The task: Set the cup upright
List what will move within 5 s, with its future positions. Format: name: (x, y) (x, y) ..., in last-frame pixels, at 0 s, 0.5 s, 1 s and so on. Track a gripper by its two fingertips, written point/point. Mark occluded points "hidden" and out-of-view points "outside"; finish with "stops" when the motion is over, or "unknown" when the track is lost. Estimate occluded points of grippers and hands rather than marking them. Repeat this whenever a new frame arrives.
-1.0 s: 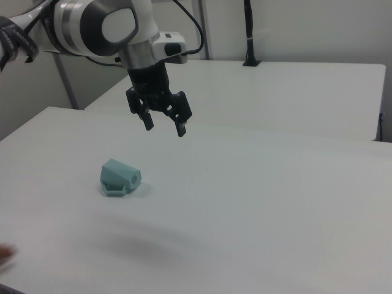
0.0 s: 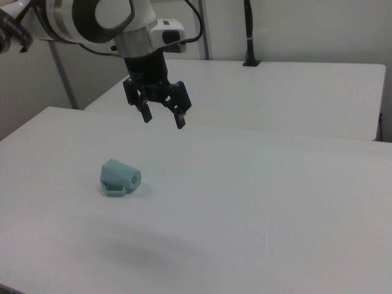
teal hexagonal cup: (120, 177) (120, 177) (120, 177) (120, 177) (120, 177) (120, 177) (120, 177) (120, 177) (121, 177) (123, 171) (124, 160)
gripper: (181, 125)/(150, 120) (163, 113)/(135, 109) (113, 109)/(96, 118) (88, 121)/(79, 135) (82, 125)/(77, 141) (92, 141)/(88, 157) (108, 155)/(105, 172) (115, 160)/(112, 176) (122, 163)/(121, 171) (123, 164)/(123, 167) (124, 156)/(124, 158)

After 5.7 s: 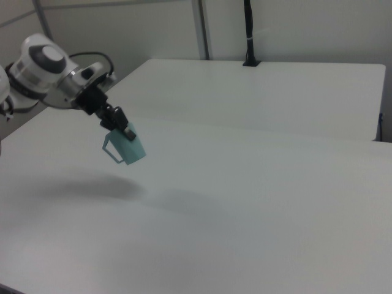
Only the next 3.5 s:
teal hexagonal cup: (126, 145) (146, 159) (164, 172) (168, 182) (171, 191) (173, 195) stops
gripper: (133, 137)/(132, 138) (151, 150)/(150, 149) (181, 173)/(179, 172) (188, 191)/(186, 189) (188, 195)/(187, 194) (190, 195)/(176, 185) (174, 143)/(150, 130) (171, 132)/(145, 122)

